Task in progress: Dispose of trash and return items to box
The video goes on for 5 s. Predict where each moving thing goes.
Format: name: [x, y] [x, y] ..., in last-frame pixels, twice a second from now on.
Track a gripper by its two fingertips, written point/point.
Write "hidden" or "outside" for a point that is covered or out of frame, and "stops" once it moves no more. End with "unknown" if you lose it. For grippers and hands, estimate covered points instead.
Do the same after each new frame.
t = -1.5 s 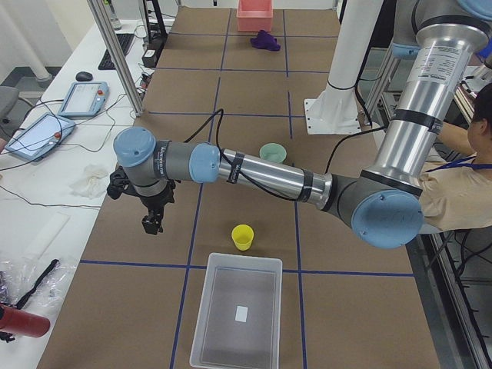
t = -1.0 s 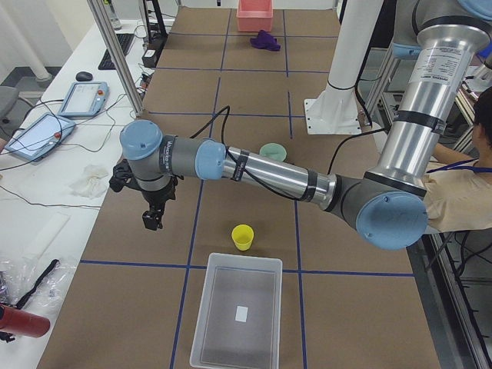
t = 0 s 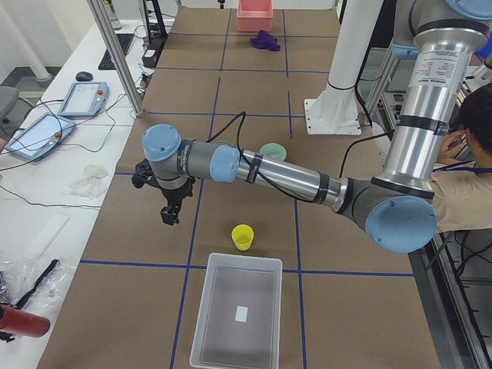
robot's left gripper: [193, 210]/[205, 189] [218, 224]/[221, 201] [243, 241]/[242, 217] [251, 249]/[250, 226] [250, 250]/[249, 229] [249, 253]/[248, 231] [243, 255]/[243, 234] [239, 254]/[239, 234] [234, 252]/[234, 233] [234, 250]/[233, 235] [238, 245]/[238, 231]
robot's right gripper: [223, 12]/[220, 6] [222, 13]/[220, 7] [222, 13]/[219, 7] [224, 14]/[221, 8] [225, 15]/[223, 9] [226, 15]/[224, 9] [226, 16]/[224, 10] [227, 17]/[224, 11] stops

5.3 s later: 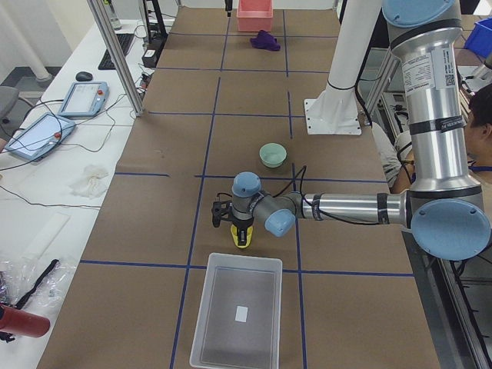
yellow cup: [241, 236] [242, 230] [243, 224] [244, 218] [237, 250] [230, 282] [232, 282] [234, 279] stops
robot's left gripper: [241, 244]/[241, 231] [245, 245]/[245, 241] [247, 241]/[247, 240] [242, 227]/[242, 226] [218, 287]/[219, 286] [223, 310]/[224, 309] [232, 290]/[233, 288] [233, 285]/[233, 282] [213, 261]/[220, 241] [192, 218]/[199, 194] [212, 178]/[215, 156]
robot's right gripper: [230, 18]/[228, 13] [230, 18]/[228, 13] [230, 18]/[228, 13] [230, 18]/[228, 13] [229, 17]/[228, 12] [229, 17]/[228, 12] [230, 20]/[229, 15] [240, 27]/[240, 23] [254, 31]/[255, 25] [261, 33]/[263, 27] [263, 37]/[265, 31]

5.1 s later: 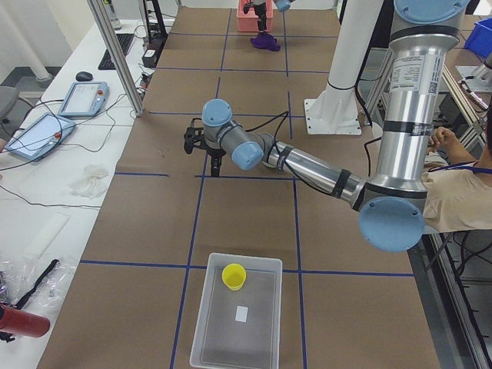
pale green bowl: hidden [273, 155] [273, 155] [273, 155] [271, 154] [258, 148] [245, 142] [227, 172] [211, 201] hidden hidden
purple cloth: [265, 42] [265, 42] [258, 34] [247, 21] [239, 10] [244, 6] [248, 2] [253, 7] [257, 13] stops
robot's left gripper: [215, 175]/[218, 154] [245, 166]/[246, 148] [264, 166]/[263, 150] [270, 170]/[269, 155] [272, 168]/[271, 162] [269, 161]/[269, 161] [246, 154]/[246, 153] [216, 164]/[216, 163] [197, 241]/[198, 240] [215, 323]/[215, 322] [233, 346]/[233, 345]
robot's right gripper: [263, 37]/[265, 31] [263, 37]/[264, 35] [257, 27]/[257, 27] [247, 9]/[247, 8] outside outside outside outside outside outside outside

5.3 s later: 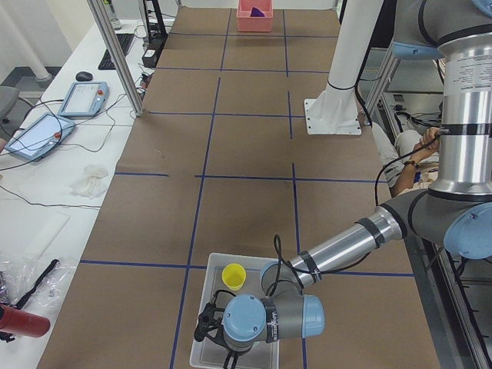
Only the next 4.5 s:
robot's left gripper: [235, 349]/[235, 348] [236, 342]/[237, 338] [200, 304]/[211, 277] [195, 214]/[206, 191] [208, 206]/[216, 182] [211, 220]/[218, 196] [214, 220]/[222, 195] [212, 211]/[221, 187] [213, 213]/[222, 188] [214, 220]/[222, 196]
robot's right gripper: outside outside outside outside [240, 5]/outside [241, 11]/[242, 6] stops

